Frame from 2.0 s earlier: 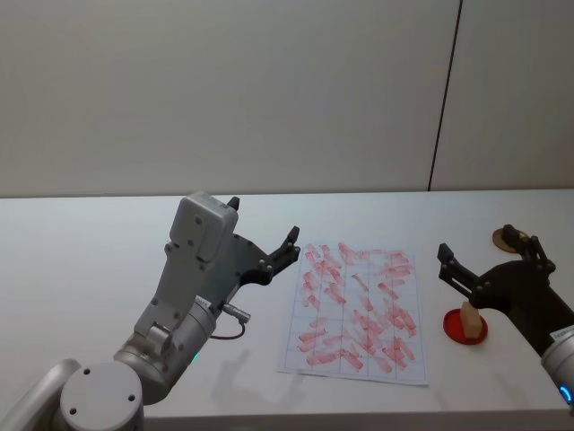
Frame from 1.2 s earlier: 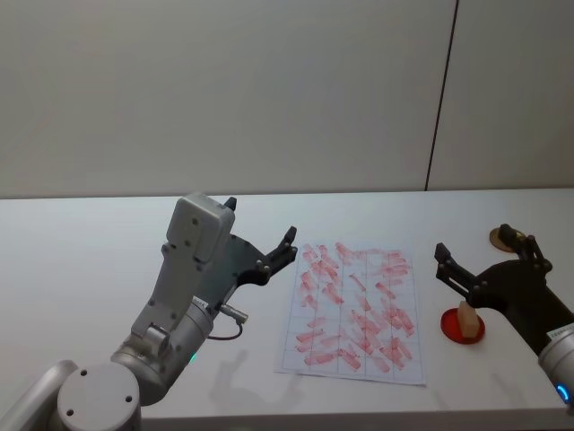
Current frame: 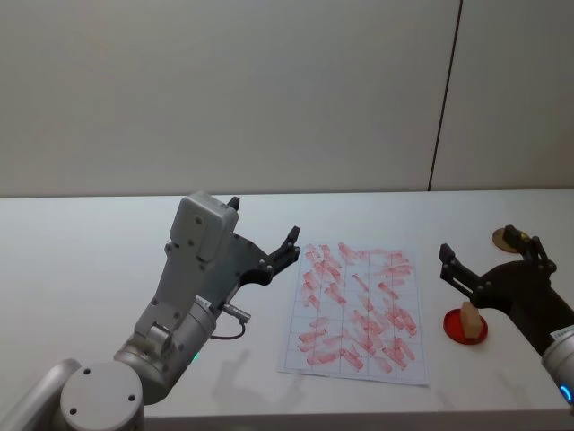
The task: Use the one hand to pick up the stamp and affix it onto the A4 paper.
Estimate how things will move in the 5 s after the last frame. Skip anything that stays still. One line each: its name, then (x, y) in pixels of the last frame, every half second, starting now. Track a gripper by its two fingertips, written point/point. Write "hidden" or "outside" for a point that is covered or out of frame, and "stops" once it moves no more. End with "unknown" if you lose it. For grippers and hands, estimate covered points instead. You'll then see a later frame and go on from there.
tan stone stamp: (471, 321) (471, 321) (471, 321) (471, 321) (471, 321) (470, 320) (468, 319) (470, 318) (474, 311) (475, 304) (473, 311)
right gripper: (445, 245)/(509, 226) (459, 254)/(523, 240) (471, 270)/(533, 261) (472, 285)/(532, 281) (464, 296)/(522, 294) (453, 304)/(505, 303) (454, 309)/(486, 307) (462, 311)/(480, 309) (466, 303)/(484, 302) (467, 296)/(484, 294) (465, 303)/(483, 301)

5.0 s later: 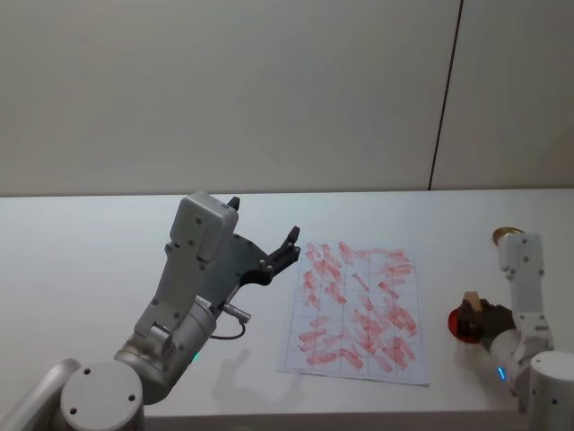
tan stone stamp: (473, 311) (469, 317) (467, 322) (466, 321) (464, 315) (454, 260) (421, 259) (398, 296) (391, 320) (388, 328) (387, 330)
round red ink pad: (470, 325) (469, 326) (467, 328) (466, 326) (464, 321) (457, 319) (457, 321) (461, 321) (461, 321) (460, 323) (459, 325)
right gripper: (465, 303)/(483, 301) (461, 310)/(479, 308) (459, 314)/(477, 313) (457, 314)/(475, 312) (455, 309)/(473, 307) (444, 255)/(464, 253) (411, 254)/(430, 251) (388, 291)/(407, 288) (382, 316)/(400, 313) (380, 323)/(398, 320) (379, 326)/(397, 322)

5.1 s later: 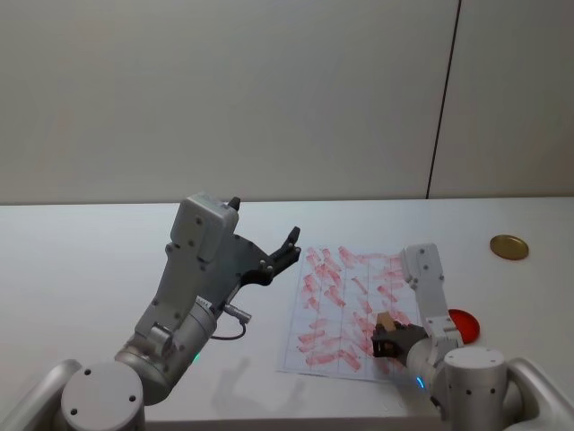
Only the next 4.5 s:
tan stone stamp: (387, 330) (386, 330) (383, 328) (383, 311) (396, 260) (440, 260) (464, 278) (468, 300) (467, 313) (465, 315)
right gripper: (378, 326)/(396, 322) (378, 325)/(396, 322) (375, 324)/(394, 321) (374, 307)/(393, 304) (387, 259)/(406, 256) (431, 256)/(451, 255) (455, 274)/(474, 274) (458, 295)/(480, 295) (448, 298)/(483, 297) (438, 288)/(487, 287)

